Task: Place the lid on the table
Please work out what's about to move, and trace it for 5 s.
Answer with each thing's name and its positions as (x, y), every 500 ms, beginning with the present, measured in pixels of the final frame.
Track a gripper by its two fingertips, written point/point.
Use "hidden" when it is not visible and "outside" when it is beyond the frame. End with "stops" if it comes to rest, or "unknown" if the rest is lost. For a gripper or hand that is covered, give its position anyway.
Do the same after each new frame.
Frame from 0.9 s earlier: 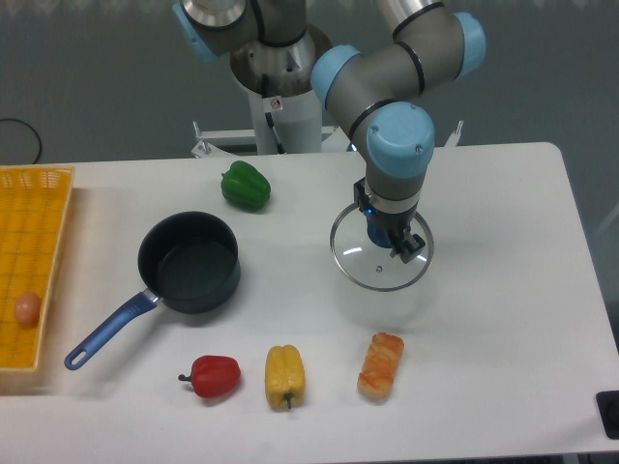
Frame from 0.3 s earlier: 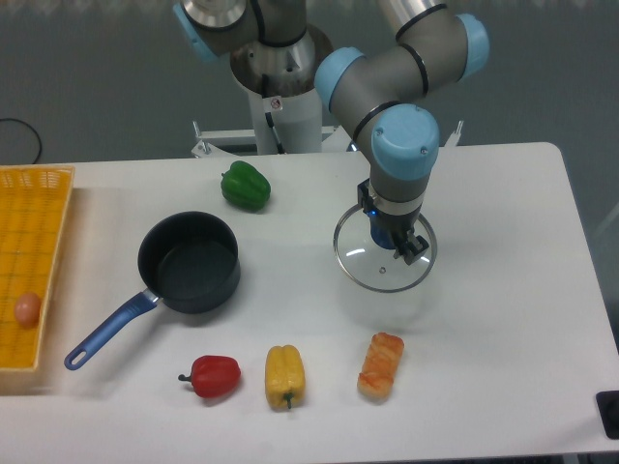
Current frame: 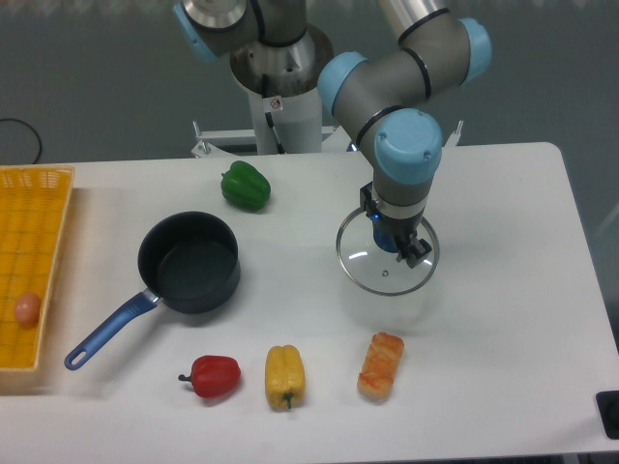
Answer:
glass lid with blue knob: (388, 251) (395, 260) (403, 270) (411, 280) (415, 283) (419, 286) (421, 288) stops
gripper: (401, 258)/(379, 230) (408, 272)/(386, 244) (418, 281)/(397, 253) (426, 288)/(405, 261) (430, 290)/(408, 264) (431, 295)/(410, 268) (436, 295)/(415, 268) (436, 296)/(414, 269) (436, 297)/(413, 268) (438, 298)/(412, 266) (445, 293)/(414, 255)

